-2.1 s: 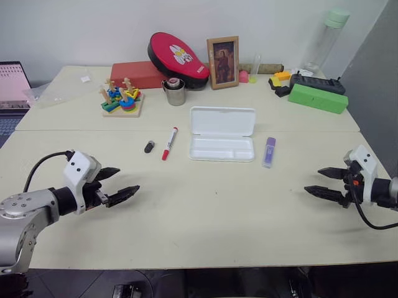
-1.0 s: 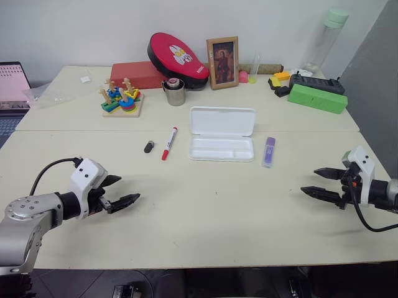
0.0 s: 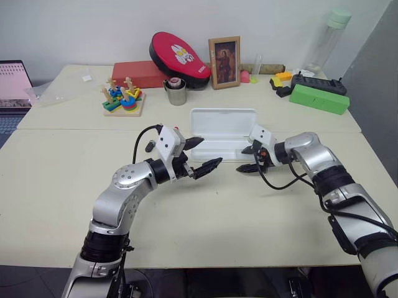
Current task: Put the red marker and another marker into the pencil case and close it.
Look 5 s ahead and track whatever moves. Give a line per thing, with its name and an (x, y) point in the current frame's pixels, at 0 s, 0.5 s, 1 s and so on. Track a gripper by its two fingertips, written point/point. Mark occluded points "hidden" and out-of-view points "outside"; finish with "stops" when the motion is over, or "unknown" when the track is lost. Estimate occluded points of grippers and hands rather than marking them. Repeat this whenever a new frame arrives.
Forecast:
white plastic pencil case: (223, 135) (221, 139) (220, 145) (212, 167) stops
red and white marker: (170, 143) (170, 143) (170, 143) (170, 143) (170, 143) (174, 142) (175, 133) (172, 115) (210, 173) stops
left gripper: (205, 139)/(223, 158) (189, 138)/(209, 155) (170, 137)/(191, 152) (155, 153)/(175, 167) (147, 153)/(167, 162) (162, 149)/(175, 155) (168, 142)/(171, 144) (163, 126)/(167, 130) (193, 169)/(195, 177) (196, 171)/(197, 179) (206, 161)/(208, 177)
right gripper: (241, 152)/(236, 169) (237, 160)/(234, 170) (233, 169)/(230, 174) (226, 175)/(224, 187) (223, 138)/(218, 165) (228, 121)/(217, 149) (232, 113)/(220, 141) (246, 100)/(232, 126) (266, 121)/(254, 148) (268, 135)/(255, 160) (269, 140)/(255, 161)

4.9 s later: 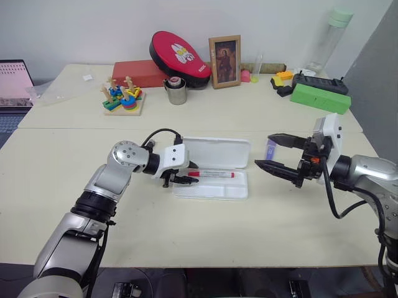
purple highlighter: (269, 152) (269, 152) (271, 151) (260, 144) (188, 142) (191, 161) (193, 179) (195, 190) stops
left gripper: (199, 167)/(199, 181) (234, 136)/(245, 161) (236, 123)/(252, 149) (217, 126)/(234, 151) (147, 159)/(166, 179) (144, 163)/(164, 184) (141, 167)/(162, 188) (138, 164)/(160, 183) (137, 152)/(158, 161) (143, 145)/(155, 148) (148, 145)/(154, 147)
right gripper: (267, 137)/(254, 161) (277, 156)/(258, 160) (276, 158)/(266, 159) (268, 150)/(260, 154) (204, 144)/(199, 157) (204, 158)/(201, 172) (204, 171)/(202, 187) (204, 168)/(200, 188) (201, 116)/(190, 140) (202, 99)/(188, 124) (203, 99)/(189, 124)

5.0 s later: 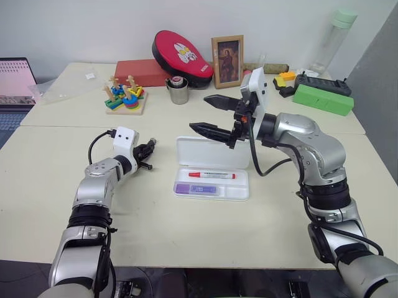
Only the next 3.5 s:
white plastic pencil case: (211, 168) (211, 168) (211, 168) (211, 168) (211, 168) (211, 168) (212, 169) (211, 184)
small black USB drive: (150, 145) (208, 112) (230, 187) (233, 187) (233, 193) (233, 194) (233, 194) hidden
left gripper: (148, 145)/(154, 147) (206, 112)/(209, 116) (230, 184)/(231, 189) (231, 183)/(233, 193) (236, 173)/(242, 197) (194, 131)/(214, 150) (157, 139)/(179, 157) (159, 152)/(178, 173)
right gripper: (203, 99)/(189, 124) (251, 130)/(243, 156) (265, 147)/(254, 173) (264, 152)/(254, 178) (260, 148)/(250, 174) (239, 104)/(228, 120) (213, 133)/(211, 136) (207, 180)/(206, 183)

